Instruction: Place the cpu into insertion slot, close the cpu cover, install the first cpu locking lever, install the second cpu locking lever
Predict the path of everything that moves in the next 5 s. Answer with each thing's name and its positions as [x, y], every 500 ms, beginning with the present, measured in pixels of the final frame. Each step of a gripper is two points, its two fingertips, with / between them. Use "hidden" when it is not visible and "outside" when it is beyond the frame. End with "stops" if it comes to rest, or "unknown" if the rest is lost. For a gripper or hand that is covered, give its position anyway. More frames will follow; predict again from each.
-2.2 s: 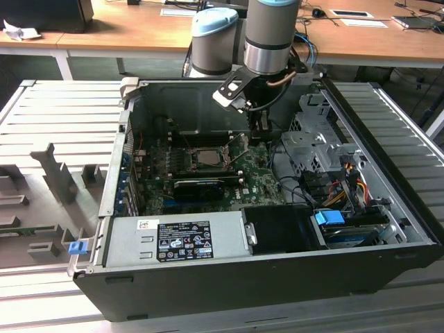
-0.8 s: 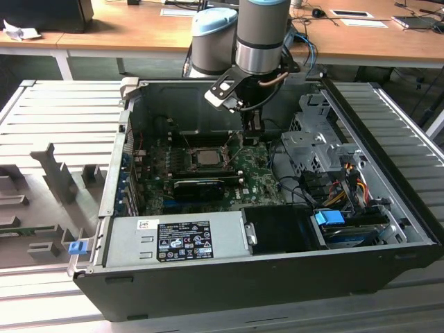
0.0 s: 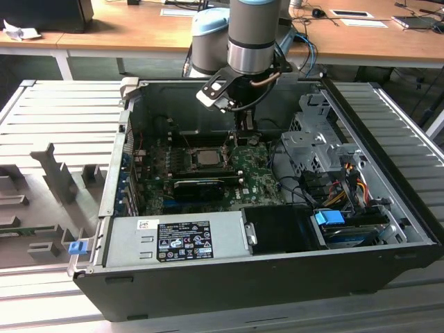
metal CPU socket cover: [228, 147] [219, 151] [210, 156] stops
gripper: [243, 150]/[243, 150] [235, 152]/[235, 152] [230, 154]/[230, 154] [224, 155]/[224, 155] [215, 156]/[215, 156] [213, 156]/[213, 156] stops

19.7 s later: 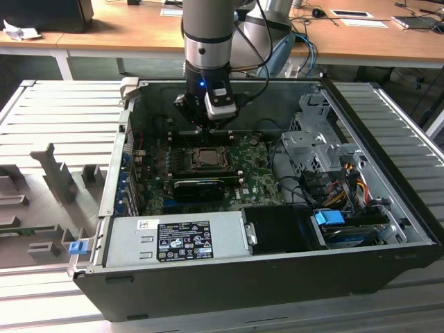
gripper: [210, 147]/[209, 147] [209, 147]/[209, 147] [209, 147]/[209, 147] [209, 147]/[208, 147] [208, 147]/[208, 147] [208, 145]/[208, 145] [208, 145]/[208, 145] [208, 145]/[207, 145] [205, 145]/[204, 145] [200, 145]/[200, 146] [192, 146]/[192, 146]

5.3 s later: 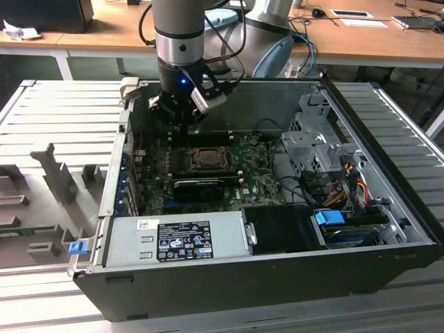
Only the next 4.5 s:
metal CPU locking lever: [185, 139] [185, 139] [185, 138] [185, 138] [190, 139] [198, 140] [205, 142] stops
gripper: [185, 147]/[185, 147] [177, 147]/[177, 147] [175, 142]/[175, 142] [177, 140]/[176, 140] [185, 139]/[184, 139] [195, 138]/[195, 138] [201, 137]/[200, 138] [201, 139]/[201, 139] stops

